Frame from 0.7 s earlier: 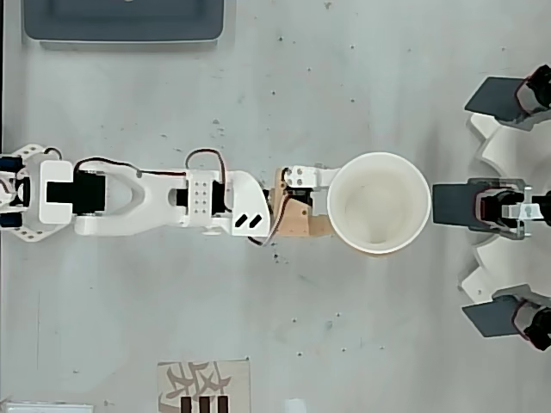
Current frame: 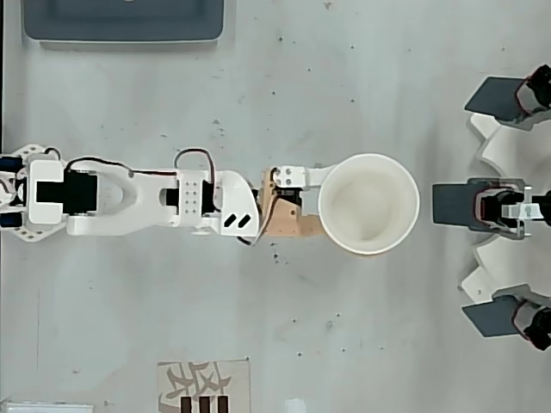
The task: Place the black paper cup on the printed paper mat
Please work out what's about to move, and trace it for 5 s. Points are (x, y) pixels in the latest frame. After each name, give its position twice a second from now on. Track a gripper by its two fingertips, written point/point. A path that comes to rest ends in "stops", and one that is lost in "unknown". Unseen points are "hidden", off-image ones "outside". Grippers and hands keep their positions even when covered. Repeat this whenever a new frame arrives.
black paper cup with white interior: (368, 205) (330, 207) (292, 208) (254, 245) (218, 305) (183, 371) hidden hidden hidden hidden (204, 410)
gripper: (370, 210)/(370, 203) (346, 209)/(346, 202) (303, 212)/(303, 205) (267, 226)/(268, 219) (231, 298)/(234, 292) (196, 363)/(199, 358) outside outside outside outside outside

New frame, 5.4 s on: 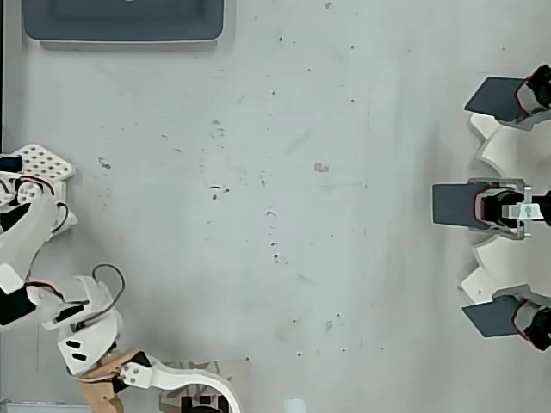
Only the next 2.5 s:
gripper: outside outside/(177, 391) (155, 382)/(187, 351) (215, 293)/(226, 265) (269, 220)/(272, 192) (328, 211)/(329, 186)

